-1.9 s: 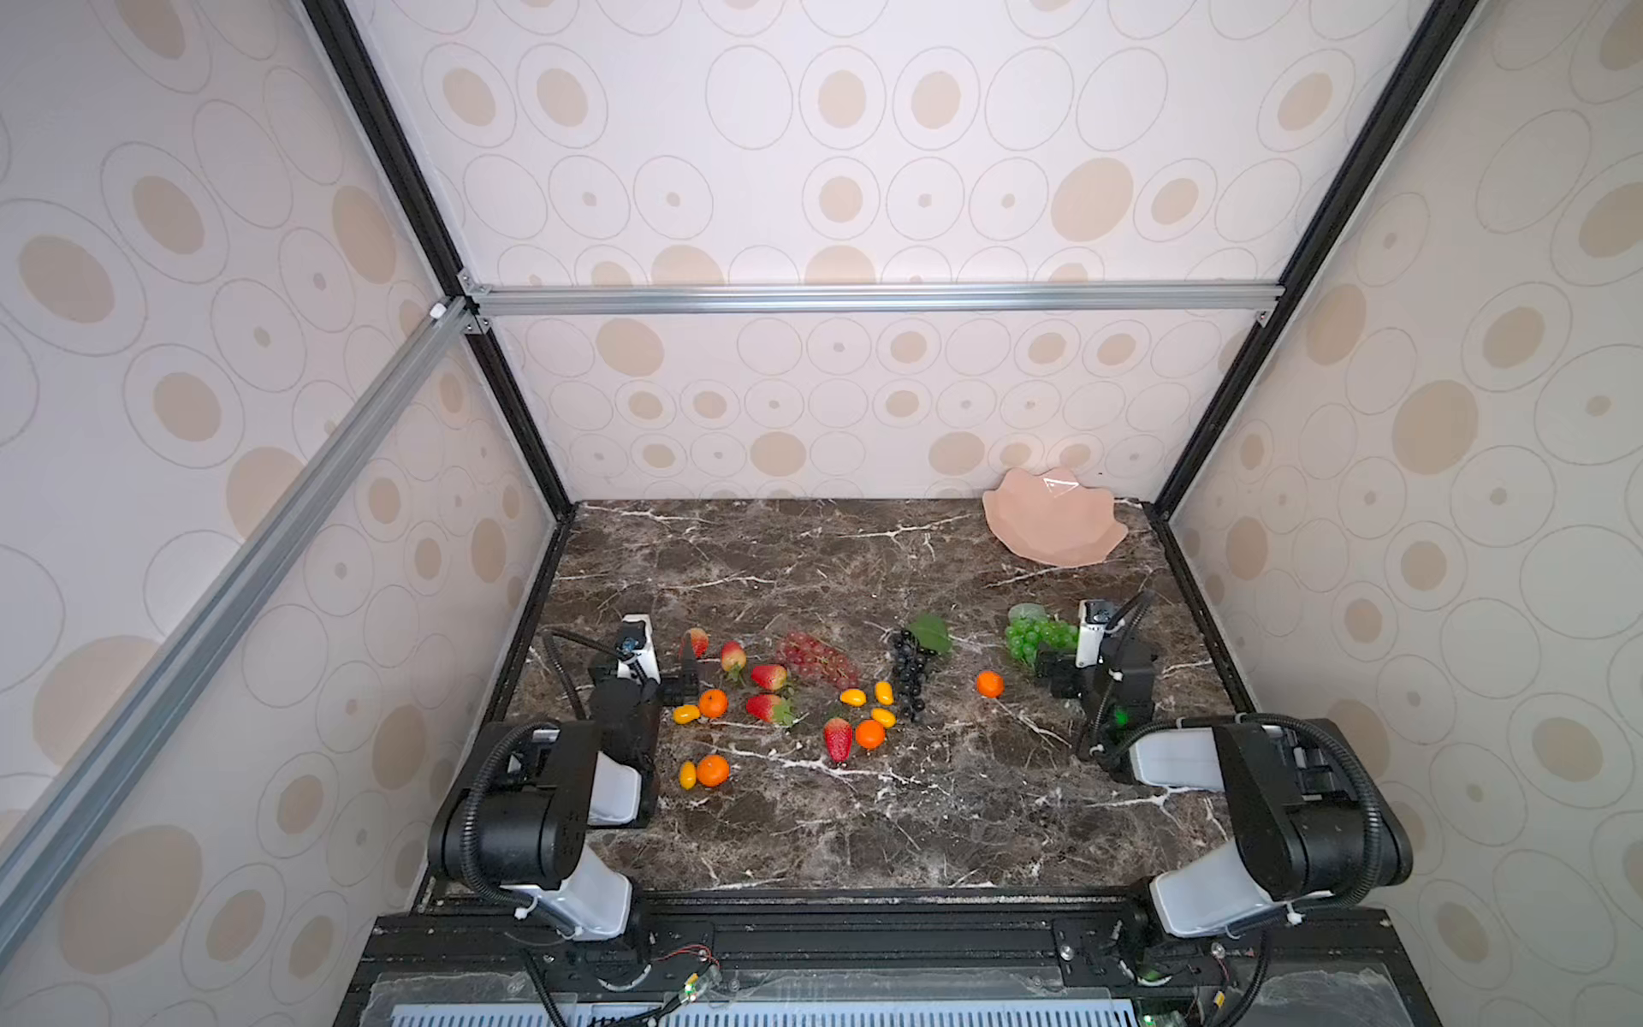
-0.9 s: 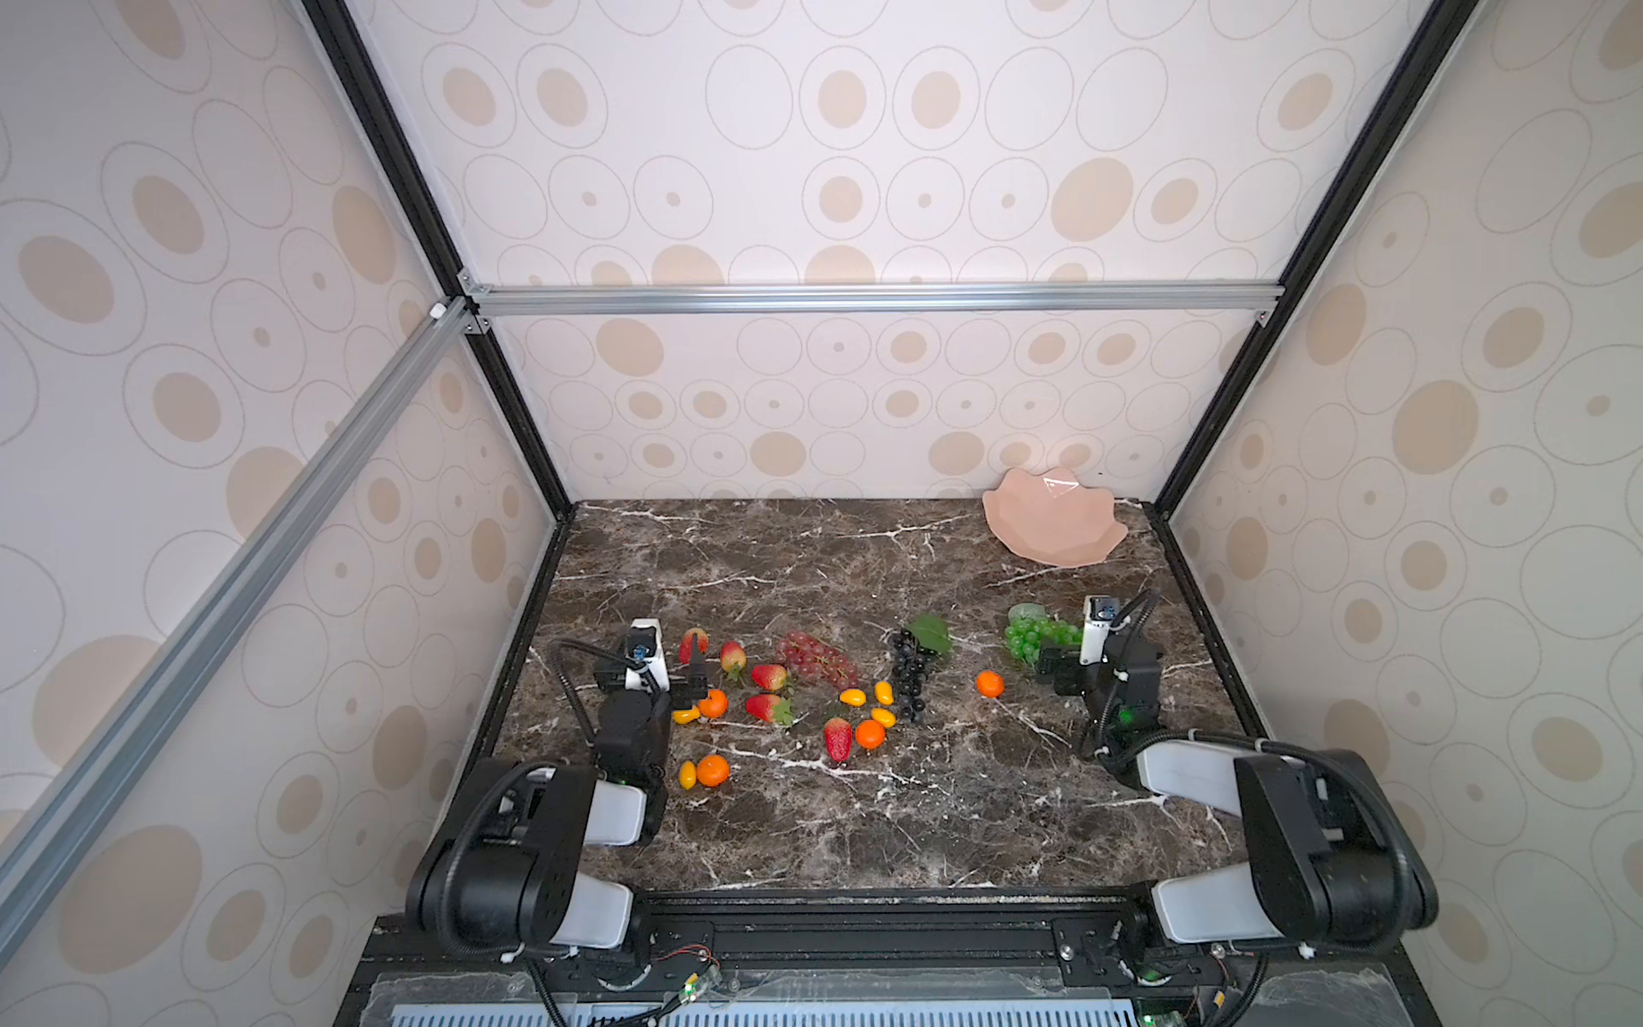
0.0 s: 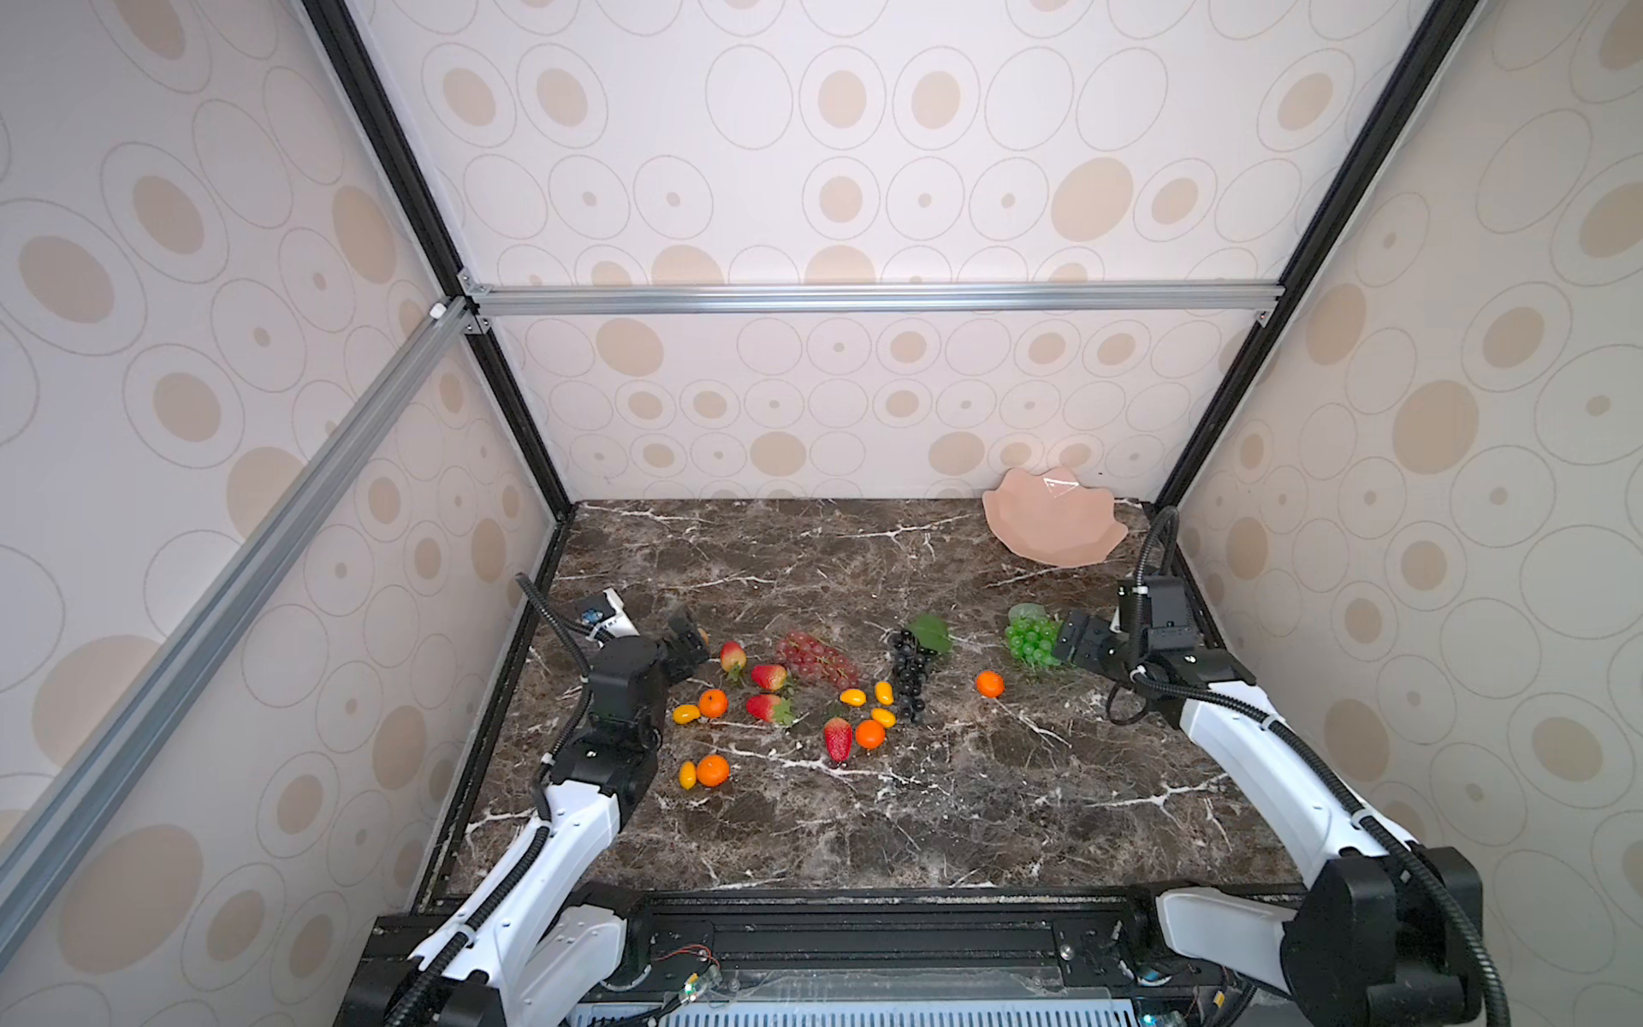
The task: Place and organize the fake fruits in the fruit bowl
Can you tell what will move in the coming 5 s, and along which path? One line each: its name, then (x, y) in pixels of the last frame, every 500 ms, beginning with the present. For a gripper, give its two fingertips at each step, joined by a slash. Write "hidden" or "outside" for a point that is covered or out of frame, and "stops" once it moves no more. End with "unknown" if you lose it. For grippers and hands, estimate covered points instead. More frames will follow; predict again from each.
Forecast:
pink scalloped fruit bowl: (1055, 519) (1055, 519) (1055, 519) (1055, 519) (1052, 518) (1044, 516) (1038, 520) (955, 517) (885, 535) (855, 555) (855, 573)
robot's left gripper: (630, 642)/(685, 609) (745, 628)/(799, 625) (881, 585)/(932, 600) (940, 550)/(993, 566) (927, 558)/(982, 574) (919, 559)/(976, 575) (885, 555)/(944, 571) (789, 572)/(849, 578) (744, 590)/(805, 590) (743, 600)/(804, 599) (746, 604)/(806, 604)
robot's right gripper: (1064, 630)/(1126, 654) (1065, 607)/(1120, 639) (1089, 574)/(1122, 612) (1088, 555)/(1109, 587) (1077, 549)/(1091, 575) (1083, 552)/(1085, 556) (1081, 559)/(1081, 559) (1004, 550)/(1004, 550) (919, 557)/(919, 557) (910, 580)/(910, 580) (908, 595)/(909, 596)

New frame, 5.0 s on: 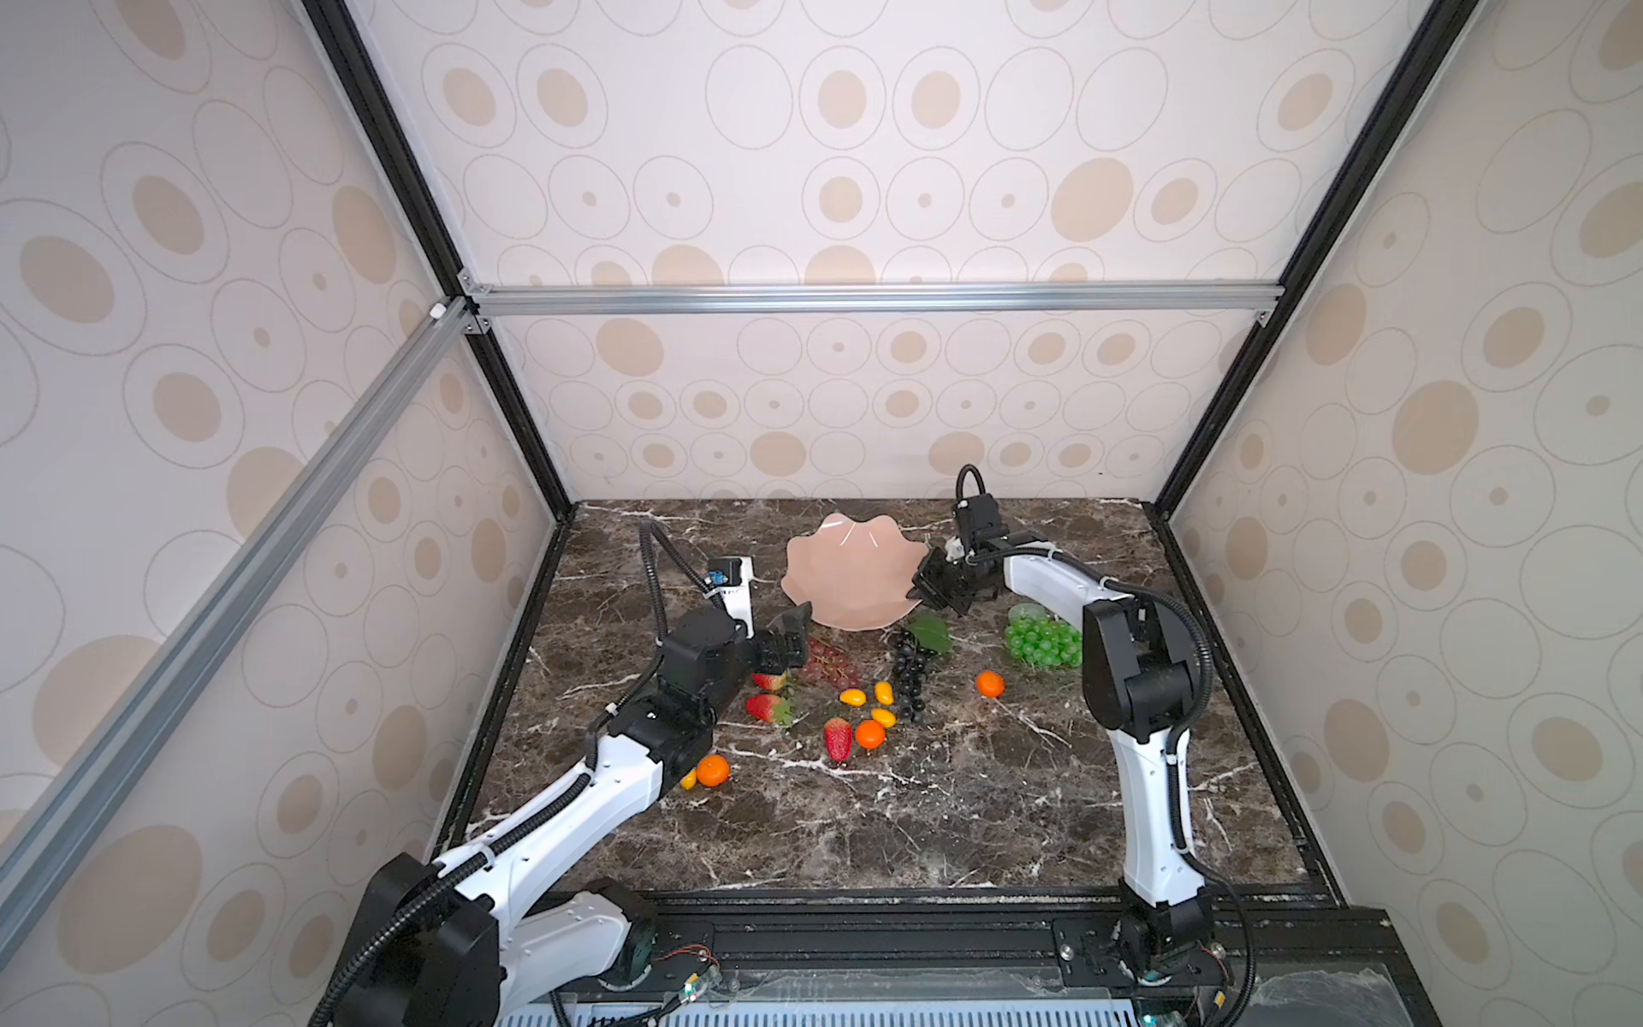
robot's left gripper: (746, 604)/(806, 604) (747, 608)/(807, 607) (780, 616)/(839, 621) (834, 634)/(890, 646) (857, 637)/(911, 650) (871, 632)/(924, 644) (873, 630)/(926, 642) (873, 630)/(926, 642) (874, 631)/(926, 642) (888, 646)/(940, 659) (898, 653)/(950, 667)
robot's right gripper: (908, 595)/(909, 596) (905, 591)/(920, 604) (945, 589)/(970, 599) (995, 619)/(1024, 620) (1009, 614)/(1040, 612) (983, 601)/(1009, 599) (987, 613)/(1013, 610) (983, 636)/(1009, 633) (989, 636)/(1015, 633) stops

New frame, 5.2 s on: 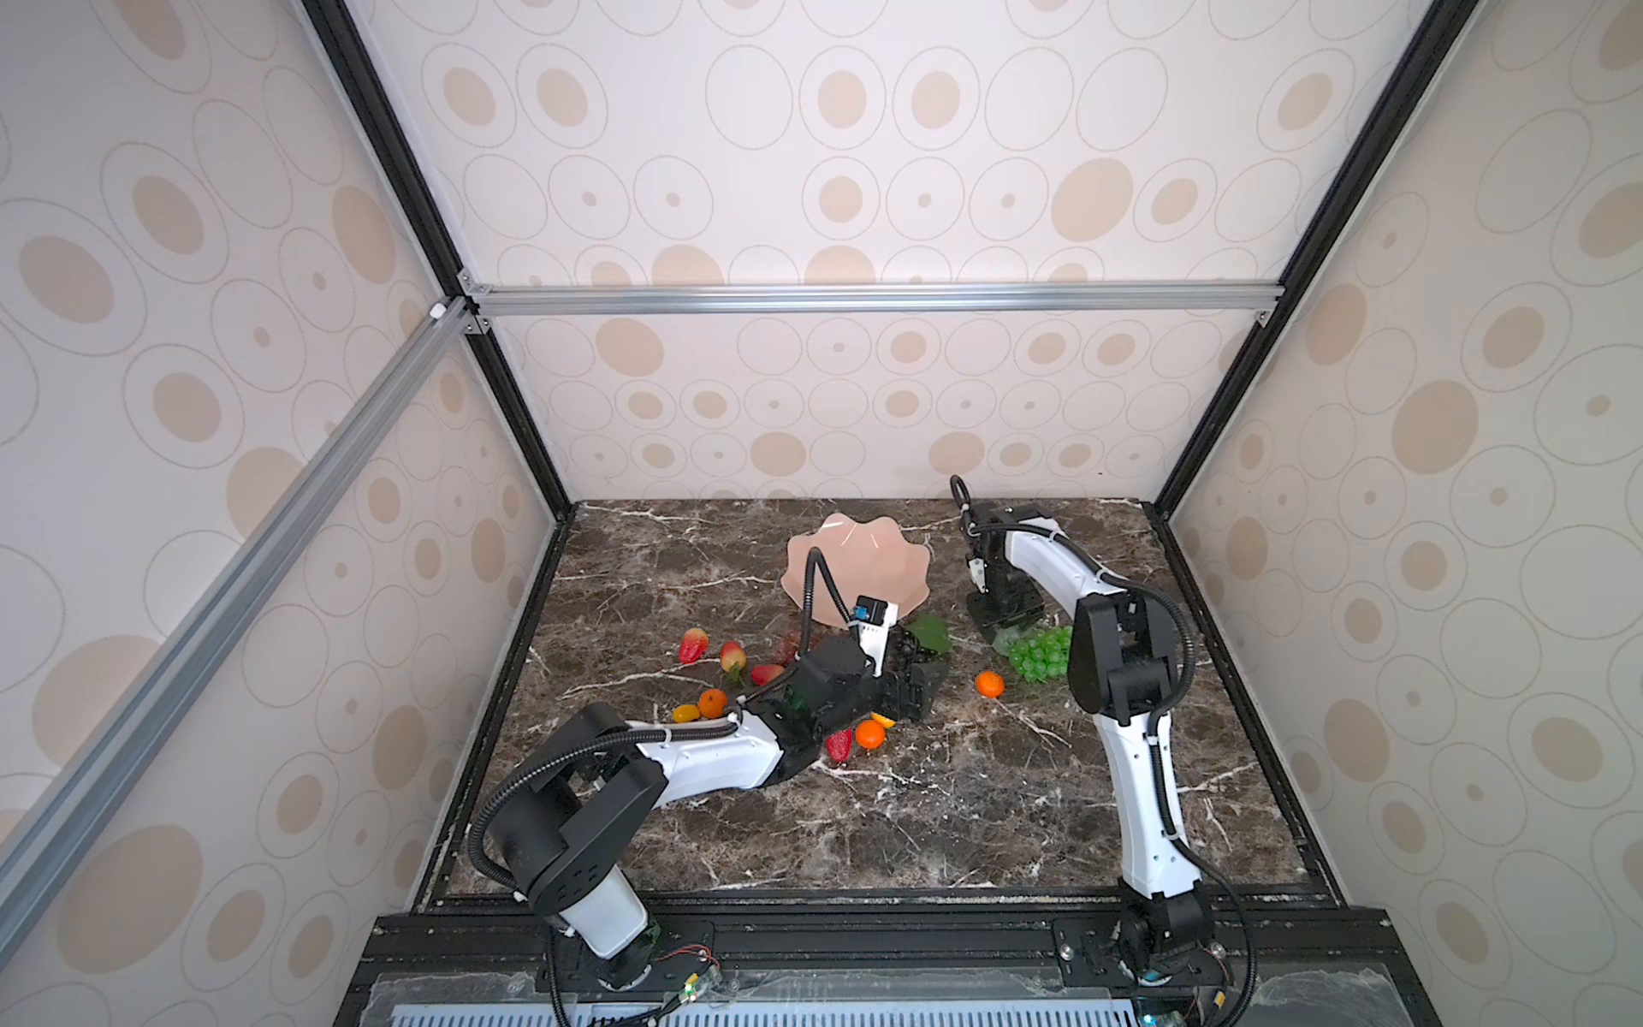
robot's left gripper: (897, 653)/(949, 667) (896, 652)/(948, 665) (896, 652)/(948, 665) (891, 642)/(944, 655) (885, 640)/(939, 652) (884, 640)/(938, 652) (880, 645)/(935, 657) (866, 669)/(917, 677) stops
robot's right gripper: (989, 641)/(1019, 629) (1000, 640)/(1011, 636) (1007, 637)/(1007, 637) (1012, 622)/(1012, 622) (1022, 599)/(1022, 599) (980, 617)/(980, 617) (957, 628)/(972, 623) (959, 639)/(979, 626) (976, 638)/(990, 625) stops

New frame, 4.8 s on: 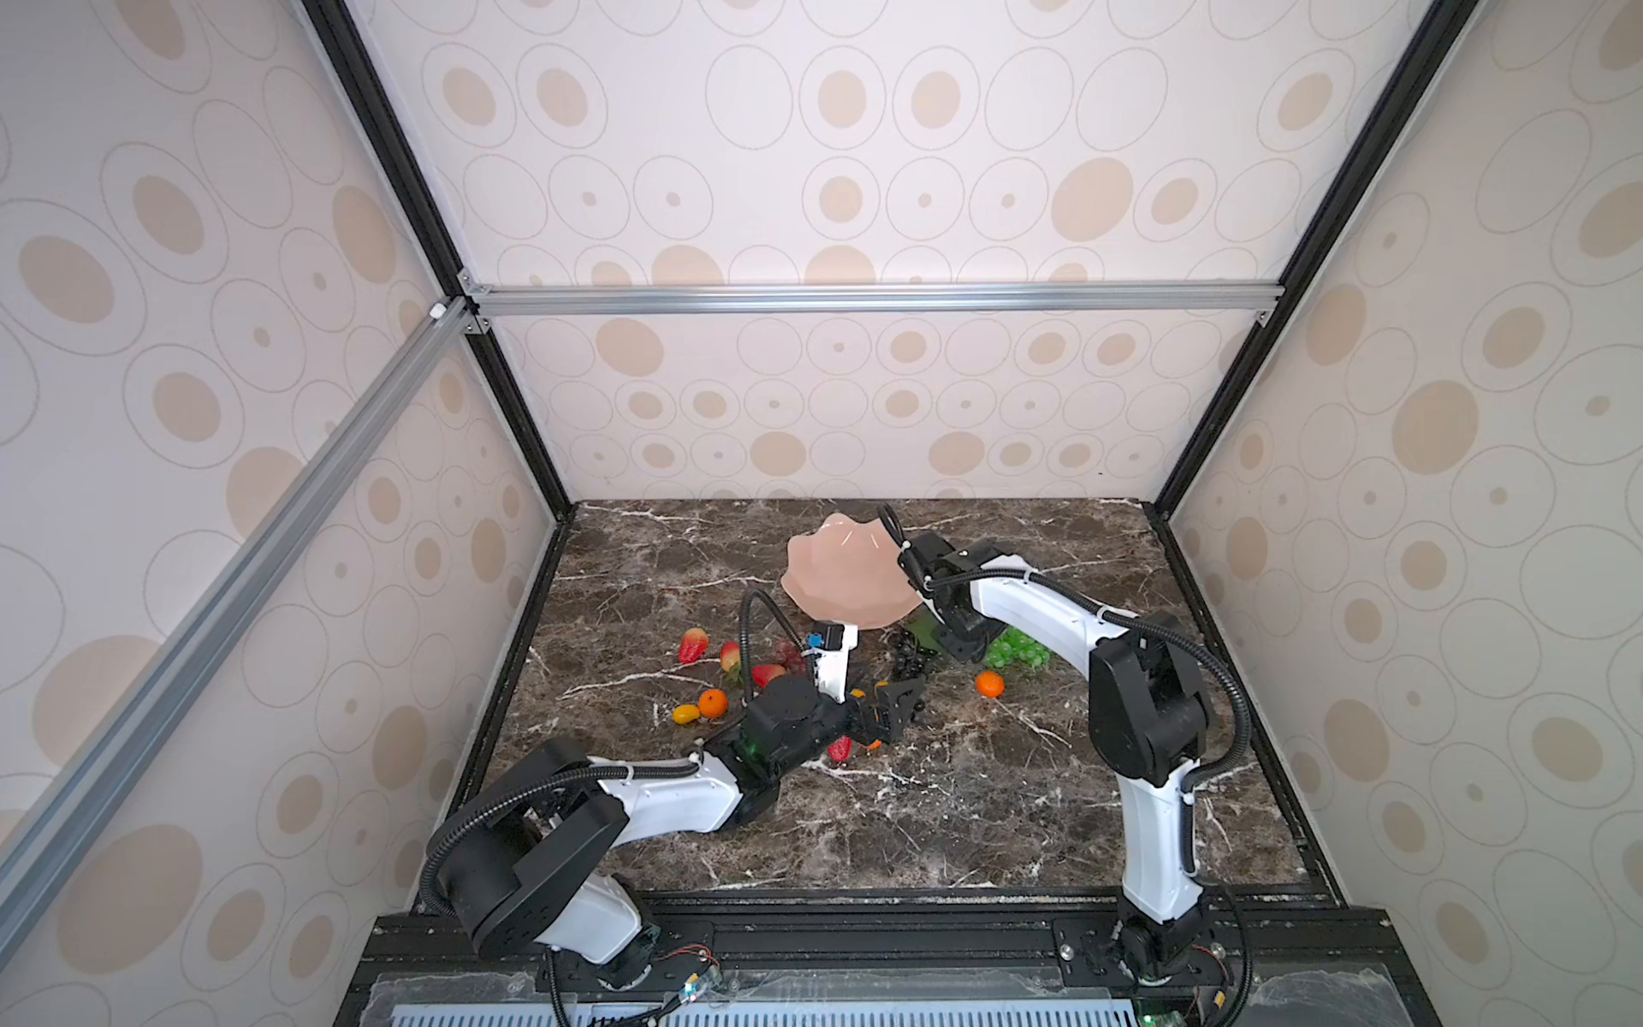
green grape bunch: (1014, 647) (1014, 644) (1014, 642) (1014, 618) (991, 588) (937, 562) (891, 555) (860, 570) (883, 573) stops
robot's left gripper: (875, 667)/(922, 680) (875, 667)/(921, 680) (872, 655)/(921, 665) (879, 623)/(933, 633) (840, 579)/(893, 586) (788, 572)/(841, 572) (764, 568)/(817, 562) (755, 570)/(809, 564) (755, 577)/(809, 570) (786, 581)/(835, 582) (790, 583)/(838, 584)
robot's right gripper: (976, 645)/(985, 635) (982, 640)/(983, 639) (987, 627)/(987, 627) (1020, 591)/(1020, 591) (1012, 530)/(1012, 530) (947, 514)/(947, 514) (895, 505)/(895, 505) (866, 530)/(866, 530) (888, 533)/(888, 533) (914, 535)/(914, 535) (912, 543)/(912, 543)

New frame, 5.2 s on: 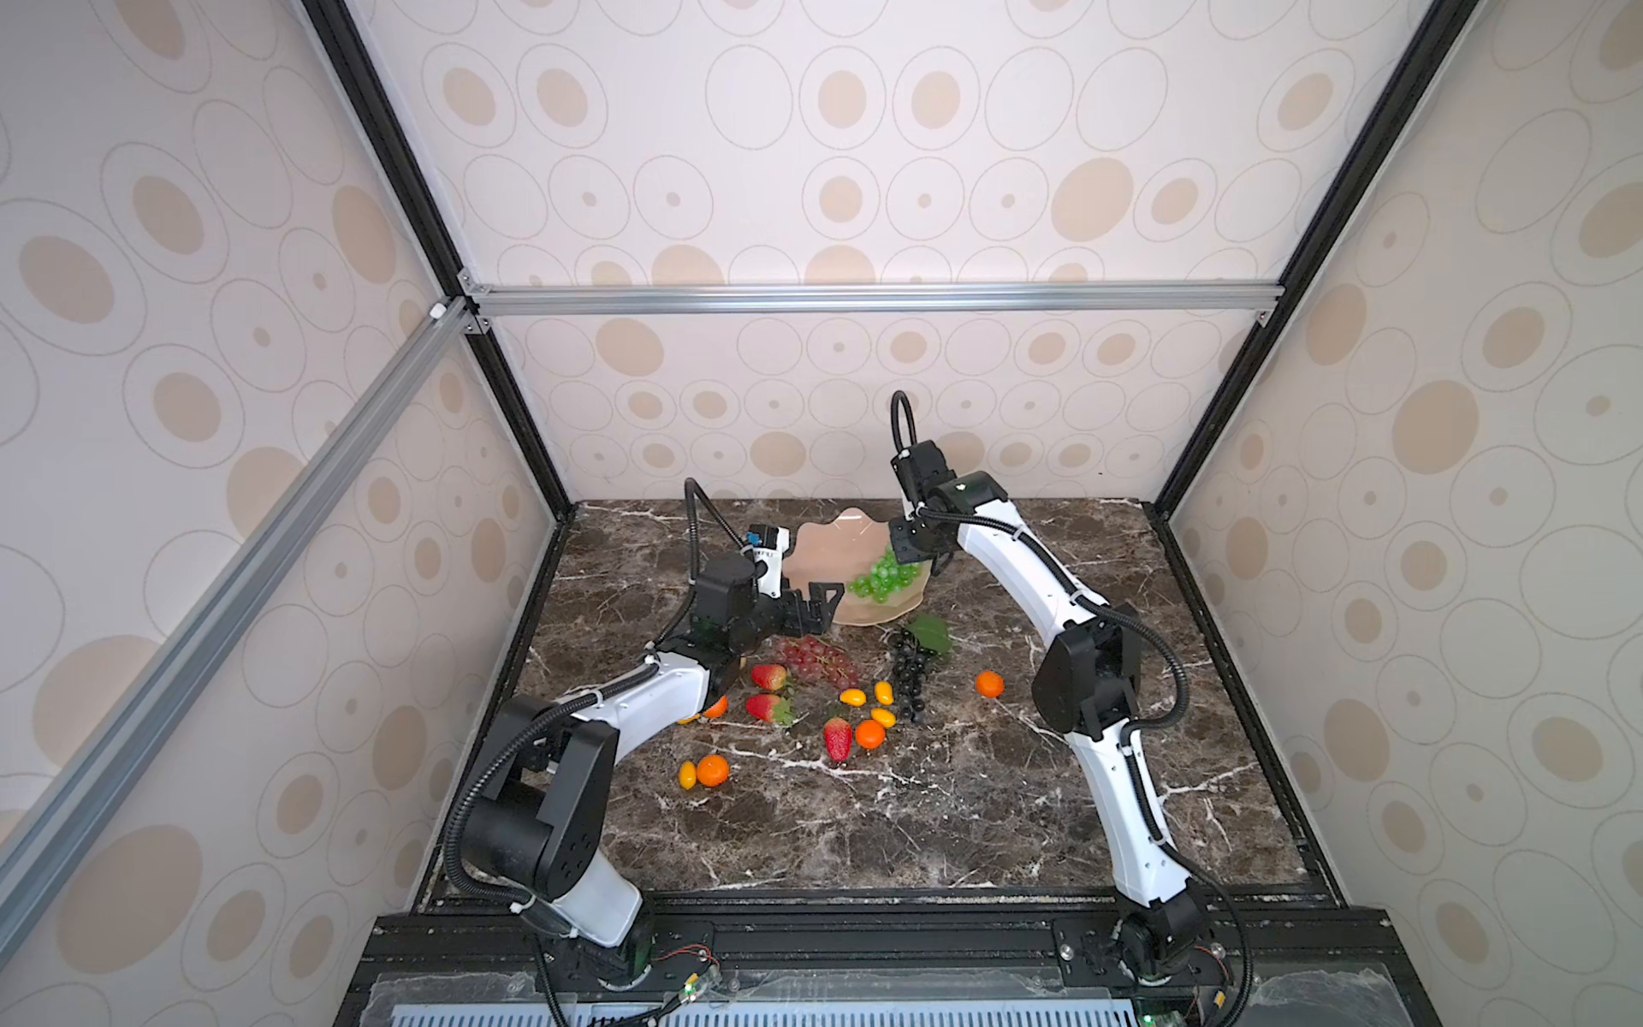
robot's left gripper: (792, 584)/(840, 586) (796, 586)/(842, 587) (793, 585)/(840, 585) (783, 576)/(832, 575) (786, 623)/(838, 624) (791, 658)/(842, 659) (836, 670)/(887, 680) (844, 662)/(895, 673) stops
robot's right gripper: (913, 547)/(913, 547) (912, 550)/(914, 550) (909, 551)/(922, 548) (915, 553)/(932, 549) (929, 612)/(947, 609) (915, 642)/(941, 640) (935, 629)/(966, 636) (914, 609)/(950, 621) (912, 619)/(948, 631) (915, 624)/(941, 633) (932, 628)/(941, 632)

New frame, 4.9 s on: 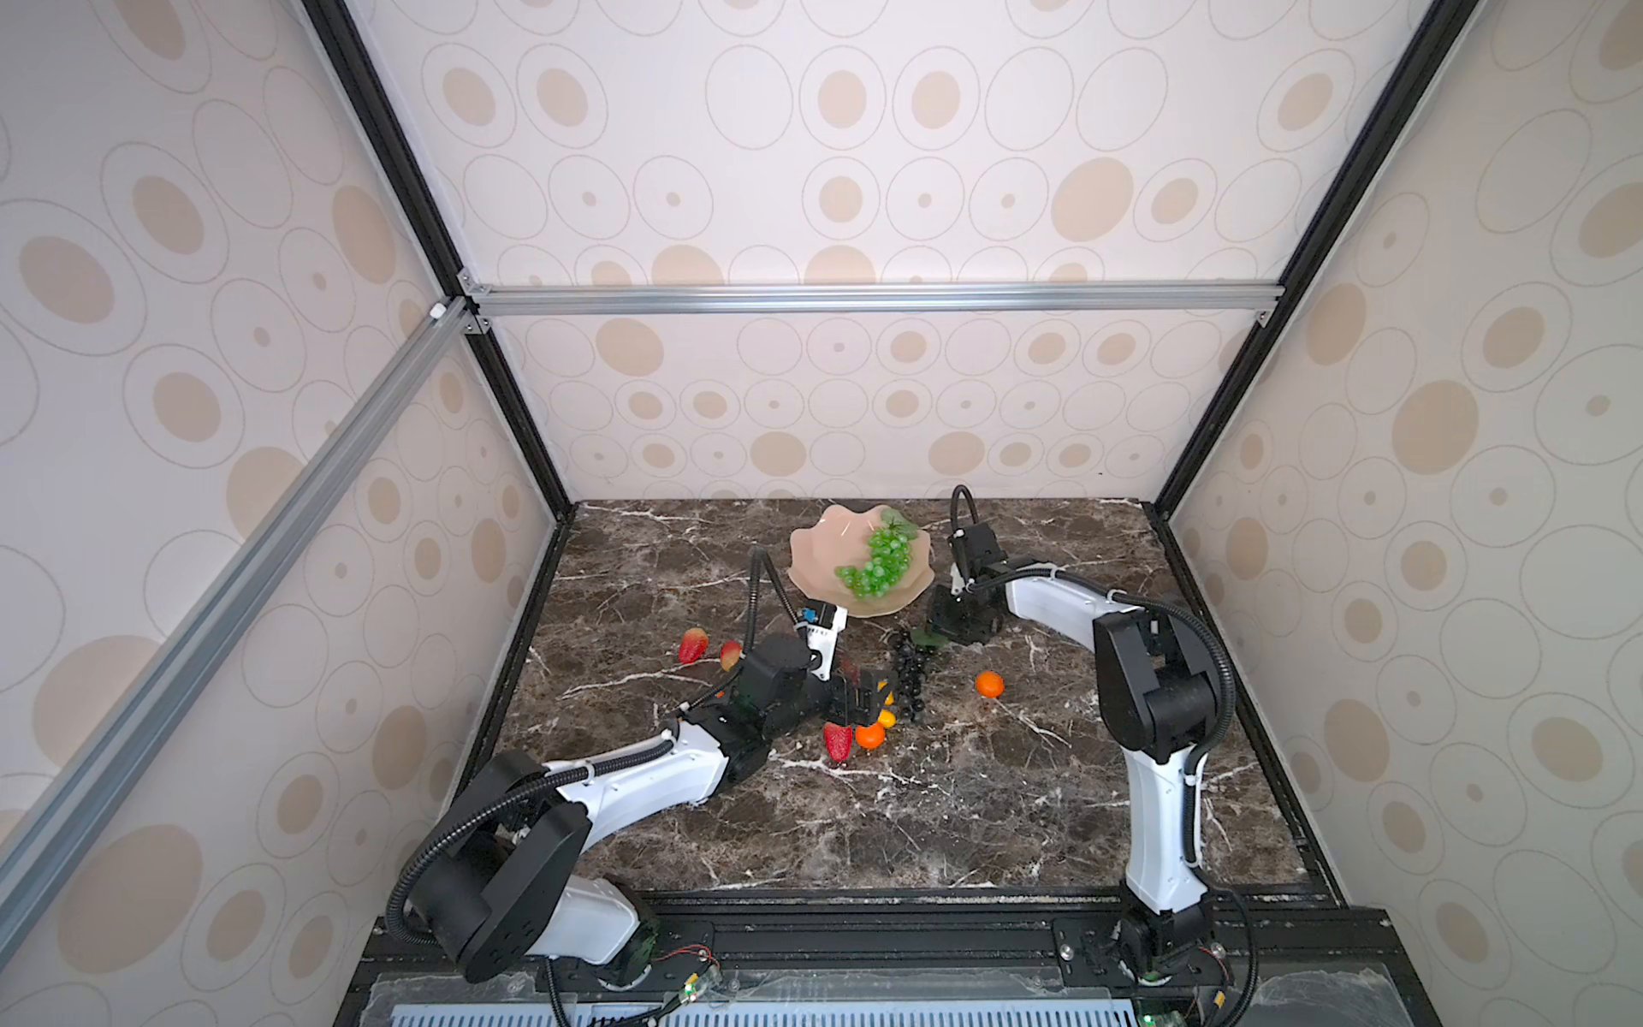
black grape bunch with leaf: (914, 665) (916, 665) (924, 666) (937, 660) (963, 642) (973, 557) (932, 558) (891, 560) (904, 566) stops
robot's left gripper: (849, 665)/(899, 677) (851, 663)/(901, 674) (852, 663)/(902, 675) (850, 657)/(899, 667) (842, 640)/(889, 647) (821, 598)/(867, 598) (814, 586)/(861, 583) (811, 595)/(858, 592) stops
robot's right gripper: (928, 628)/(939, 633) (942, 626)/(942, 626) (953, 621)/(953, 621) (966, 605)/(966, 605) (976, 586)/(976, 586) (976, 500)/(976, 500) (919, 491)/(919, 491) (892, 504)/(892, 504) (904, 524)/(904, 524) (897, 510)/(897, 510) (890, 505)/(906, 512)

